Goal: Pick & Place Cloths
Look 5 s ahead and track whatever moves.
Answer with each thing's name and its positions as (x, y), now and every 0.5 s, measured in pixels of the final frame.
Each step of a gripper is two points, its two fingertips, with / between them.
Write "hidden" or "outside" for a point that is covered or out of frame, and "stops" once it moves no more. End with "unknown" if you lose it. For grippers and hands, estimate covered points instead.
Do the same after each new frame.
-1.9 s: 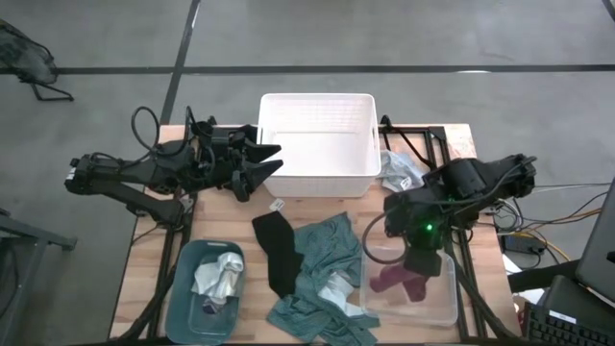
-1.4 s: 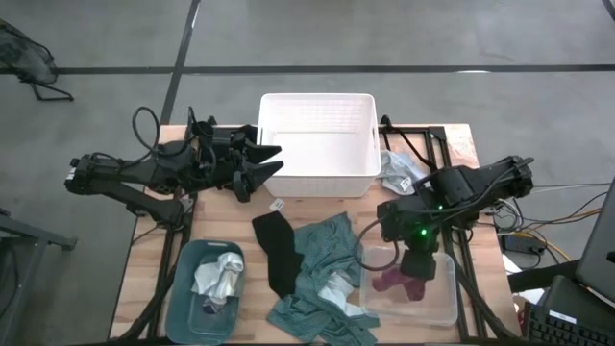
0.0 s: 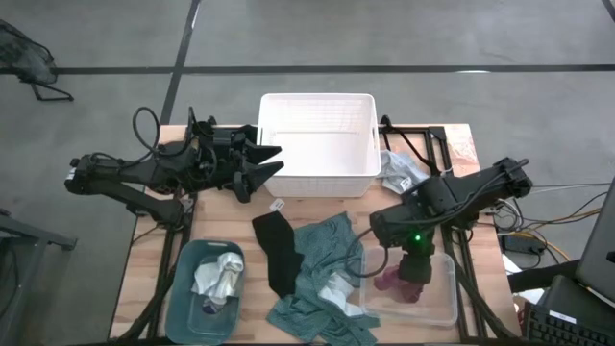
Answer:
robot's left gripper: (282, 148)/(284, 161) (282, 148)/(284, 161) (282, 148)/(284, 161) (282, 148)/(284, 162) (282, 148)/(284, 162) (282, 149)/(284, 163) (284, 160)/(287, 172) (281, 188)/(286, 201) (284, 245)/(283, 260) (288, 246)/(286, 262) (286, 254)/(285, 261)
robot's right gripper: (417, 277)/(417, 277) (419, 276)/(419, 276) (420, 276)/(420, 276) (420, 276)/(420, 276) (415, 281)/(415, 281) (414, 286)/(414, 286) (409, 283)/(411, 277) (391, 280)/(394, 265) (368, 250)/(371, 233) (360, 233)/(363, 219) (354, 222)/(358, 209)

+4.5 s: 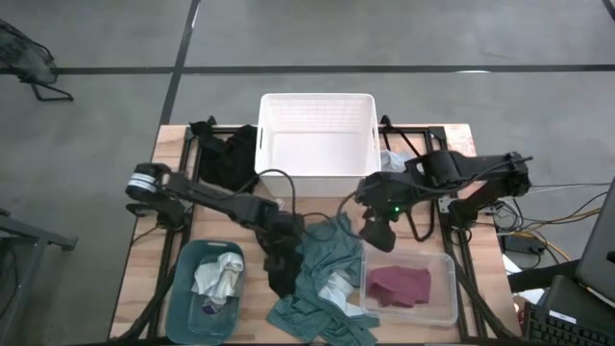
small black cloth: (279, 251) (282, 253) (286, 256) (299, 218) (304, 197) (303, 196) (324, 205) (349, 220) (371, 245) (393, 269) (405, 284)
robot's left gripper: (288, 246)/(286, 262) (286, 254)/(285, 261) (287, 248)/(287, 249) (291, 194)/(291, 194) (295, 168)/(295, 169) (306, 171)/(306, 171) (305, 170)/(305, 170) (306, 176)/(305, 179) (306, 176)/(305, 180) (306, 176)/(305, 180) (307, 184)/(306, 187)
robot's right gripper: (360, 233)/(363, 219) (354, 222)/(358, 209) (353, 218)/(356, 208) (334, 205)/(337, 195) (308, 200)/(315, 181) (296, 199)/(302, 183) (308, 194)/(308, 193) (363, 232)/(363, 231) (415, 281)/(415, 281) (406, 295)/(406, 295) (424, 290)/(425, 286)

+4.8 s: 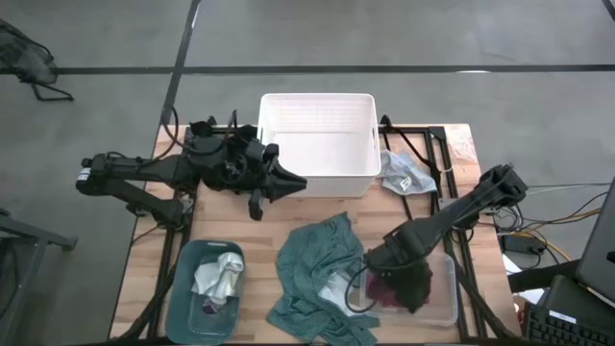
teal garment: (322, 284) (322, 284) (322, 284) (322, 284) (322, 284) (322, 284) (322, 284) (317, 280) (307, 254) (307, 232) (307, 211)
robot's left gripper: (307, 181)/(306, 184) (304, 192)/(304, 196) (311, 225)/(310, 228) (310, 249)/(310, 252) (308, 247)/(312, 258) (314, 251)/(315, 255) (319, 252)/(319, 252) (306, 219)/(306, 219) (306, 187)/(306, 187) (301, 157)/(301, 157) (303, 156)/(303, 156)
robot's right gripper: (421, 291)/(421, 290) (414, 294)/(416, 282) (404, 277)/(406, 257) (402, 267)/(404, 250) (401, 267)/(404, 251) (399, 265)/(402, 247) (396, 259)/(399, 246) (364, 242)/(367, 233) (322, 206)/(330, 189) (305, 204)/(315, 181) (295, 171)/(305, 154)

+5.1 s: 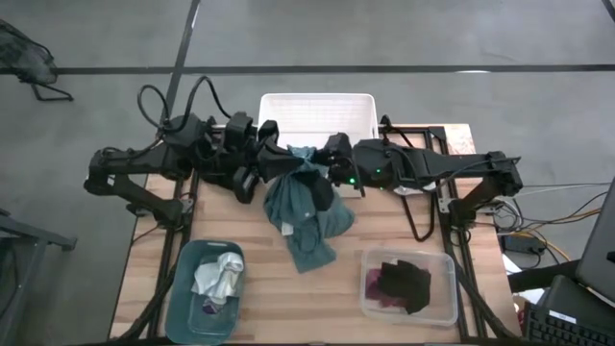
teal garment: (307, 207) (307, 190) (324, 134) (338, 93) (317, 101) (308, 127) (319, 149) (324, 158) stops
robot's left gripper: (303, 158)/(303, 158) (301, 176)/(301, 176) (304, 191)/(303, 194) (309, 198)/(309, 200) (310, 198)/(309, 200) (309, 197)/(309, 199) (310, 192)/(310, 194) (310, 184)/(310, 187) (290, 158)/(290, 159) (234, 144)/(241, 148) (215, 153)/(228, 158)
robot's right gripper: (292, 173)/(301, 157) (295, 154)/(295, 153) (329, 73)/(329, 73) (352, 10)/(352, 10) (310, 25)/(311, 25) (318, 116)/(319, 116) (326, 152)/(335, 144) (317, 123)/(327, 114) (315, 124)/(323, 116) (315, 128)/(318, 124) (323, 134)/(323, 133)

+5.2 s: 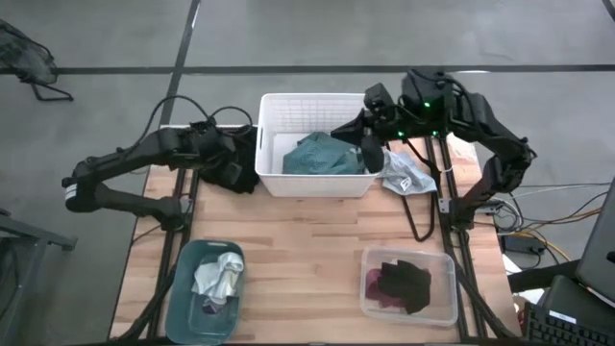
large black garment: (228, 157) (228, 157) (228, 157) (228, 160) (229, 156) (232, 133) (251, 107) (264, 97) (265, 98) (275, 87) (296, 81)
robot's left gripper: (217, 159)/(229, 165) (224, 165)/(234, 172) (234, 167)/(243, 172) (237, 183)/(237, 184) (233, 152)/(233, 152) (224, 79)/(224, 79) (255, 29)/(255, 29) (264, 3)/(264, 3) (276, 7)/(276, 7) (278, 22)/(278, 22) (261, 45)/(260, 46)
robot's right gripper: (332, 135)/(332, 135) (331, 147)/(331, 147) (325, 155)/(325, 155) (322, 153)/(322, 153) (322, 151)/(322, 151) (312, 155)/(312, 155) (299, 138)/(299, 136) (286, 120)/(296, 109) (255, 119)/(268, 107) (256, 93)/(257, 92) (321, 50)/(322, 49)

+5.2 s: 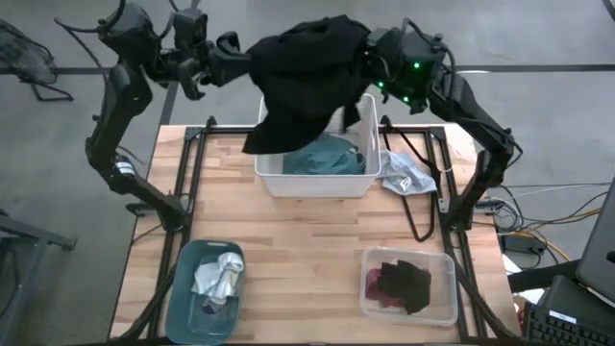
teal garment: (324, 159) (324, 159) (324, 159) (324, 159) (324, 159) (324, 159) (324, 159) (324, 159) (324, 159) (327, 160) (334, 165)
large black garment: (306, 82) (305, 110) (300, 131) (301, 141) (303, 144) (299, 153) (293, 162) (293, 162) (293, 162) (289, 160) (299, 165)
robot's left gripper: (261, 60)/(261, 61) (252, 94)/(252, 94) (249, 94)/(249, 94) (246, 106)/(247, 106) (270, 95)/(273, 98) (279, 98)/(290, 108) (245, 85)/(255, 94) (228, 81)/(238, 88) stops
robot's right gripper: (337, 49)/(338, 49) (321, 97)/(322, 96) (324, 146)/(325, 146) (320, 147)/(326, 145) (318, 111)/(332, 105) (331, 121)/(346, 112) (285, 152)/(293, 138) (273, 183)/(279, 166) (263, 181)/(267, 172) (265, 166)/(265, 164) (271, 177)/(272, 175)

